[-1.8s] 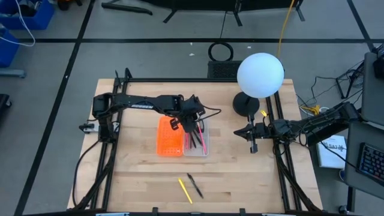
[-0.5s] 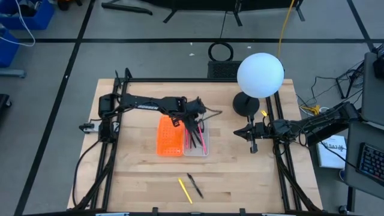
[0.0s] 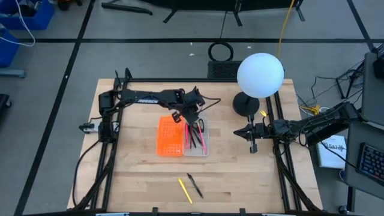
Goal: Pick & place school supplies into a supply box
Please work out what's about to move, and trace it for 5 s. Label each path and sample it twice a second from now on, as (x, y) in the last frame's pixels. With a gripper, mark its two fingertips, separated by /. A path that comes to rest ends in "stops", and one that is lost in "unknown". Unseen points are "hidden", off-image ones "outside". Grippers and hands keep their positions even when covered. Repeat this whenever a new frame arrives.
clear supply box with orange lid: (182, 136) (182, 137) (181, 141) (179, 144) (178, 148) (176, 150) (177, 149) (178, 143) stops
pink pen: (202, 139) (202, 139) (201, 142) (199, 146) (198, 150) (197, 153) (198, 152) (198, 146) stops
robot's left gripper: (196, 111)/(193, 112) (196, 114)/(194, 115) (196, 117)/(193, 119) (191, 133)/(188, 135) (185, 163)/(182, 165) (193, 169)/(190, 172) (185, 171)/(185, 172) (188, 173)/(188, 173) (182, 184)/(182, 185) (175, 182)/(175, 182) (165, 146)/(165, 146)

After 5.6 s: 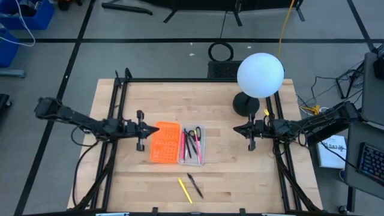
robot's left gripper: (159, 129)/(159, 129) (160, 128)/(160, 130) (156, 132)/(156, 132) (151, 132)/(151, 134) stops
robot's right gripper: (233, 128)/(233, 128) (229, 126)/(229, 126) (208, 160)/(208, 160) (205, 170)/(205, 170) (195, 193)/(195, 193) (190, 187)/(190, 186) (195, 195)/(199, 190) (199, 191)/(202, 186) (209, 179)/(212, 176) (205, 176)/(207, 172) (203, 192)/(205, 188)

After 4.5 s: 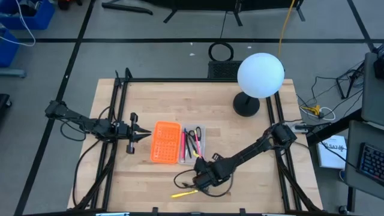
black pen: (196, 188) (196, 188) (195, 187) (194, 185) (194, 183) (199, 180) (198, 162) hidden hidden hidden hidden
robot's right gripper: (205, 176)/(207, 172) (203, 192)/(205, 188) (203, 193)/(204, 189) (205, 180)/(206, 177) (205, 181)/(204, 177) (208, 181)/(208, 180) (197, 168)/(197, 167) (189, 151)/(189, 151) (187, 151)/(187, 151) (190, 148)/(191, 148) (189, 149)/(191, 149)

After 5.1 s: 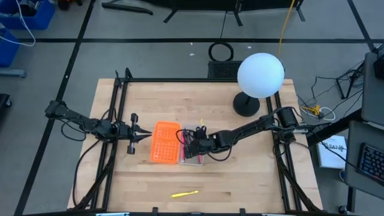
robot's left gripper: (152, 133)/(151, 135) (151, 132)/(151, 134) (149, 129)/(149, 131) (151, 129)/(151, 131) (153, 135)/(153, 137) (154, 138)/(153, 140) (154, 131)/(154, 133) (153, 129)/(154, 131) (173, 147)/(173, 147) (186, 182)/(186, 183) (186, 190)/(185, 197)
robot's right gripper: (189, 150)/(191, 149) (187, 144)/(191, 141) (212, 134)/(212, 133) (225, 130)/(225, 130) (232, 126)/(232, 126) (234, 127)/(234, 127) (237, 125)/(237, 125) (239, 128)/(239, 128) stops

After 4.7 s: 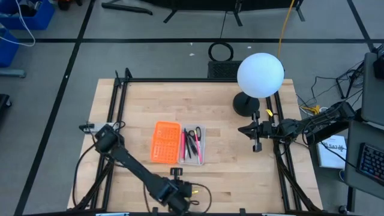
yellow highlighter: (185, 194) hidden hidden hidden hidden (190, 141) hidden hidden hidden hidden hidden
robot's left gripper: (184, 186)/(184, 188) (186, 188)/(185, 197) (185, 190)/(185, 195) (180, 187)/(180, 188) (187, 162)/(187, 163) (188, 144)/(187, 144) (190, 142)/(189, 141) (191, 146)/(191, 146) (191, 144)/(190, 144) (195, 141)/(188, 142) (188, 141)/(184, 143)

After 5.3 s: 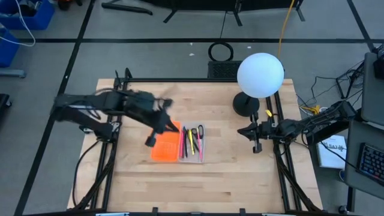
robot's left gripper: (181, 131)/(181, 131) (161, 121)/(161, 121) (151, 117)/(152, 118) (148, 119)/(148, 119) (151, 126)/(151, 126) (153, 129)/(153, 129) (153, 132)/(153, 132) stops

